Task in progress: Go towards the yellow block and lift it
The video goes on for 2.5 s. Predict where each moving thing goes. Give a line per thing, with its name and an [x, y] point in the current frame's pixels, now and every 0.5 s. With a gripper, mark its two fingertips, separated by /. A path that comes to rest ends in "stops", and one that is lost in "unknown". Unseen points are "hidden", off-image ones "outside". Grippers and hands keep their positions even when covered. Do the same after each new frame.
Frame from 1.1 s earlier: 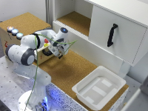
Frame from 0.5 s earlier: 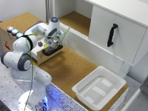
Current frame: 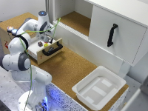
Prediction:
gripper: [51, 37]/[43, 34] [48, 40]/[41, 36] [49, 43]/[43, 39] [49, 44]/[44, 39] [49, 44]/[44, 40] [46, 43]/[44, 41]

